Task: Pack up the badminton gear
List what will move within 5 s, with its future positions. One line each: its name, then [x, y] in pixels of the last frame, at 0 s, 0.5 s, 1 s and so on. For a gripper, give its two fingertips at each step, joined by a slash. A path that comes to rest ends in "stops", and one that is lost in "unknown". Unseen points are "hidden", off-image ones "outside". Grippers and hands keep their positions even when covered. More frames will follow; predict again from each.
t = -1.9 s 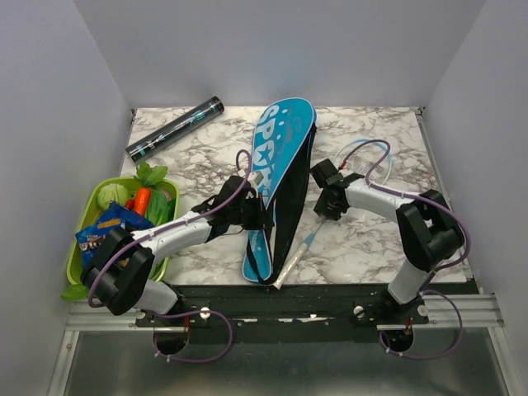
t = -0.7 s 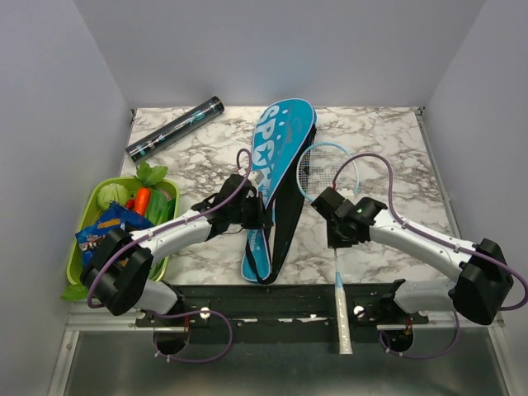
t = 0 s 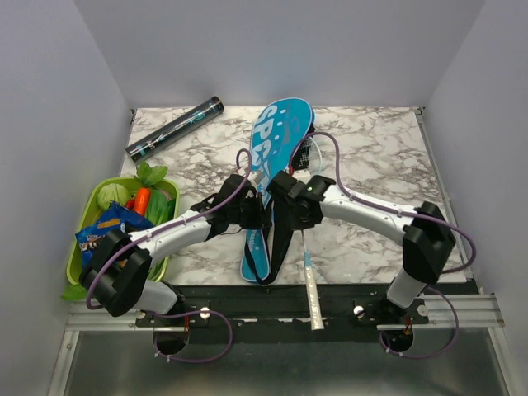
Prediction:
blue and white badminton racket: [302, 227] [291, 190] [284, 184] [280, 189] [279, 190] hidden hidden hidden hidden hidden hidden
robot's left gripper: [272, 223]/[272, 223] [276, 223]/[276, 223] [278, 222]/[278, 222] [278, 224]/[278, 224] [277, 224]/[277, 224] [277, 225]/[277, 225] [277, 225]/[277, 225] [277, 227]/[277, 227] [275, 226]/[275, 226] [258, 223]/[262, 224] [221, 201]/[233, 201]
robot's right gripper: [303, 226]/[303, 226] [294, 186]/[294, 186] [283, 181]/[291, 180] [298, 202]/[310, 202] [290, 241]/[299, 241] [285, 248]/[291, 248] [276, 248]/[280, 249] [269, 251]/[273, 252] [259, 247]/[263, 249] [261, 242]/[265, 244] [261, 242]/[265, 244]

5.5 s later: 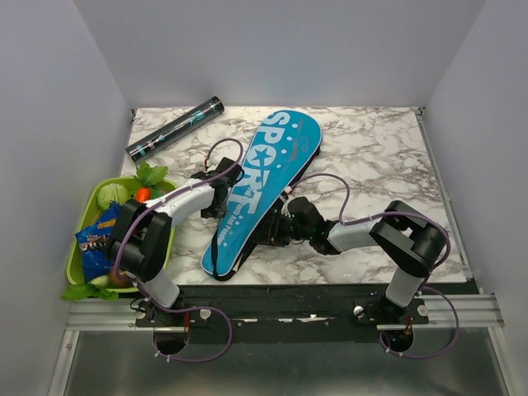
blue SPORT racket bag: [267, 187] [268, 188] [273, 193] [276, 194] [277, 194] [277, 194] [277, 194] [277, 194] [277, 194] [278, 197] [283, 204]
robot's left gripper: [208, 216]/[214, 216] [217, 229]/[220, 229] [238, 240]/[240, 240] [234, 237]/[237, 238] [239, 208]/[246, 208] [269, 212]/[276, 213] [277, 222]/[283, 223] [278, 223]/[283, 224] [277, 225]/[281, 226] [273, 229]/[277, 229] [263, 234]/[267, 235]
robot's right gripper: [252, 239]/[256, 241] [249, 240]/[253, 242] [258, 247]/[262, 249] [272, 244]/[279, 246] [318, 194]/[334, 203] [324, 150]/[336, 160] [315, 139]/[326, 148] [319, 151]/[329, 158] [316, 147]/[323, 153] [318, 151]/[318, 151] [341, 181]/[341, 181]

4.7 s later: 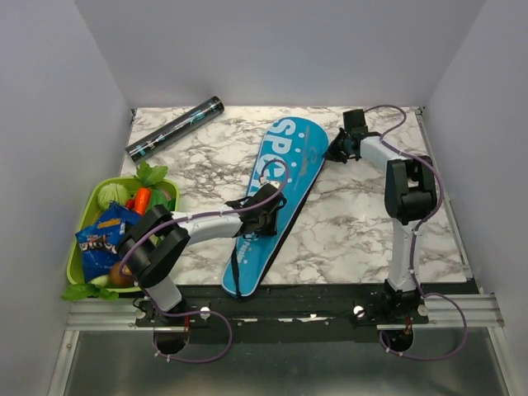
blue SPORT racket bag: [278, 198] [286, 207] [298, 214] [299, 195] [298, 186] [296, 186] stops
robot's left gripper: [271, 230]/[275, 231] [275, 234]/[280, 235] [272, 270]/[276, 271] [286, 229]/[290, 229] [283, 234]/[285, 235] [283, 239]/[287, 240] [282, 240]/[285, 241] [284, 223]/[289, 224] [256, 201]/[260, 201] stops
robot's right gripper: [325, 158]/[325, 158] [351, 189]/[351, 189] [372, 210]/[372, 210] [368, 189]/[377, 198] [370, 200]/[378, 205] [364, 193]/[372, 196] [362, 189]/[366, 190] [361, 190]/[361, 190] [359, 190]/[359, 190] [348, 193]/[348, 193] [287, 221]/[287, 221]

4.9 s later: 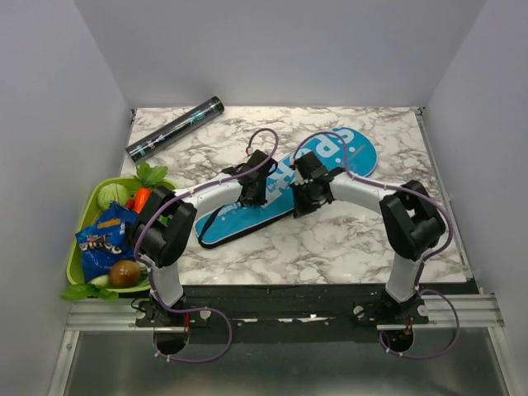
blue SPORT racket bag: [295, 183] [290, 185] [298, 183] [315, 163] [318, 161] [322, 163] [325, 164] [330, 167] [330, 178] [329, 182] [328, 182]
robot's left gripper: [257, 202]/[261, 203] [251, 203]/[256, 203] [241, 196]/[250, 197] [234, 211]/[243, 211] [233, 220]/[242, 221] [229, 210]/[239, 210] [234, 210]/[238, 210] [238, 210]/[238, 210] [234, 220]/[234, 220] [233, 223]/[236, 223] [226, 212]/[234, 212]
robot's right gripper: [294, 217]/[294, 217] [257, 235]/[257, 235] [284, 229]/[284, 229] [311, 189]/[311, 189] [313, 196]/[313, 196] [314, 200]/[314, 200] [313, 201]/[313, 201] [290, 215]/[290, 215] [235, 240]/[235, 240] [234, 244]/[239, 244] [266, 243]/[273, 245]

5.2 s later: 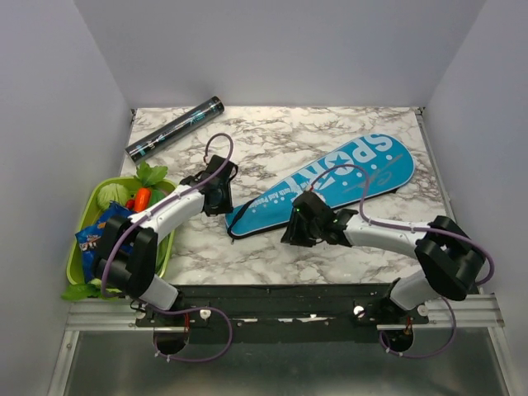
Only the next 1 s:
robot's left gripper: [222, 212]/[230, 211] [228, 189]/[244, 188] [218, 167]/[245, 168]
robot's right gripper: [283, 239]/[291, 241] [316, 213]/[333, 219] [322, 172]/[348, 173]

